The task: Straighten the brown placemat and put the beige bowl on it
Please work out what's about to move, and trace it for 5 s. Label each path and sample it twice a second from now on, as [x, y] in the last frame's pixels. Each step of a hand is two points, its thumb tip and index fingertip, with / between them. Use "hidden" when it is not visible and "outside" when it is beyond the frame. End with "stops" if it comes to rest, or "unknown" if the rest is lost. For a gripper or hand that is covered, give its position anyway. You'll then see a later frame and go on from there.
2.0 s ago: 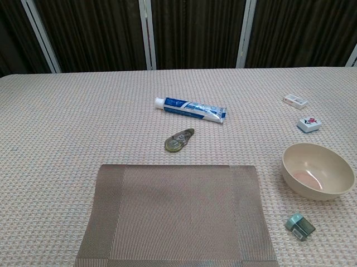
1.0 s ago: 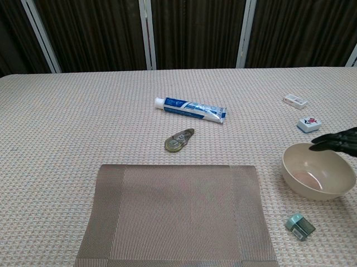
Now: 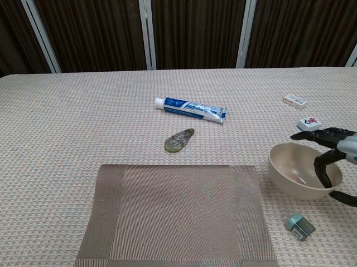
beige bowl: [305, 171] [324, 112] [349, 101] [356, 112] [356, 117] stops
left robot hand: outside outside outside outside outside [0, 195]/[27, 118] [7, 243]/[47, 208] [30, 266]/[73, 263] [55, 266]/[94, 266] [65, 266]/[101, 266] [72, 266]/[105, 266]
right robot hand: [330, 194]/[329, 186] [339, 137]/[340, 126] [354, 121]/[354, 110] [356, 126]/[356, 115] outside outside outside outside outside outside outside

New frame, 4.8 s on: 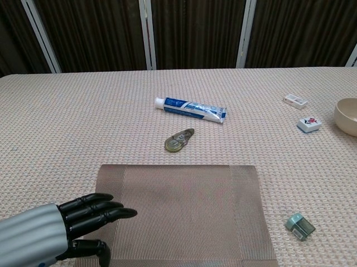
brown placemat: [177, 219] [178, 217] [178, 216] [179, 214] [180, 214] [181, 211] [182, 191] [170, 174] [161, 179] stops
left robot hand: [70, 266]/[104, 266] [75, 266]/[107, 266] [75, 266]/[105, 266] [73, 266]/[98, 264] [81, 266]/[90, 266] [98, 242]/[103, 243] [118, 118]/[122, 116] [96, 84]/[98, 80] [64, 98]/[66, 50] outside outside

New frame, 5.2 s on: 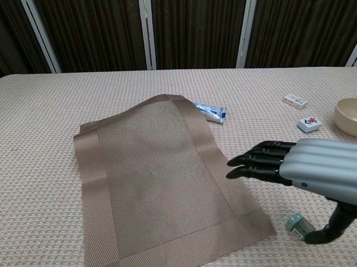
brown placemat: [160, 181] [160, 181] [159, 181] [156, 180] [156, 180] [160, 181] [209, 187] [240, 178] [239, 159] [230, 157] [230, 157]
right robot hand: [306, 239]/[227, 176] [276, 242]/[207, 190] [266, 241]/[200, 193] [243, 230]/[192, 190] [241, 229]/[221, 215] [245, 229]/[244, 221] [324, 182]/[321, 177] [337, 122]/[333, 120] [315, 89]/[311, 87] [334, 73]/[283, 21] outside

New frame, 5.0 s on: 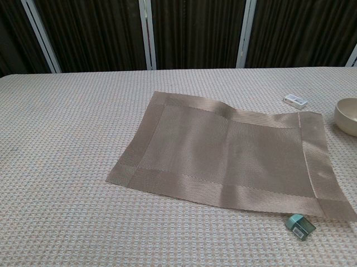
brown placemat: [230, 157] [230, 157] [230, 157] [230, 157] [230, 157] [230, 157] [230, 157] [231, 157] [231, 158] [221, 167] [201, 183]
left robot hand: outside [47, 172]/[86, 112] [96, 183]/[127, 144] [113, 184]/[139, 152] [106, 185]/[132, 152] [111, 182]/[135, 156] [117, 177]/[137, 159] [122, 174]/[136, 164] [130, 169]/[134, 169] [115, 179]/[119, 179] [82, 202]/[87, 203]

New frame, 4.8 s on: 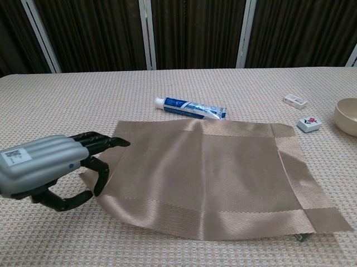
beige bowl: [356, 117] [356, 117] [356, 117] [356, 117] [356, 117] [356, 117] [356, 117] [356, 117] [355, 109] [308, 88] [222, 112]
brown placemat: [206, 178] [193, 190] [181, 199] [176, 201] [174, 202] stops
left robot hand: [91, 194]/[96, 195] [68, 214]/[74, 215] [48, 231]/[55, 232] [37, 247]/[51, 235] [8, 236]/[61, 157] outside outside outside outside outside outside
right robot hand: outside outside outside outside outside outside outside [356, 133]/[356, 115] [356, 126]/[356, 115] [320, 112]/[320, 98] [245, 133]/[243, 123]

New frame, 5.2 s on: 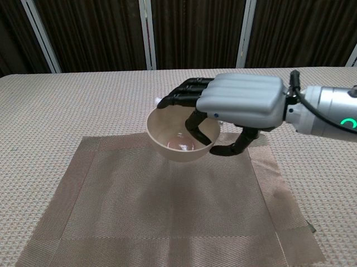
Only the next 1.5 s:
beige bowl: [183, 131] [161, 166] [172, 176] [172, 176]
right robot hand: [211, 150]/[209, 143] [194, 179]/[178, 167] [219, 179]/[150, 133] [261, 136]/[195, 71]

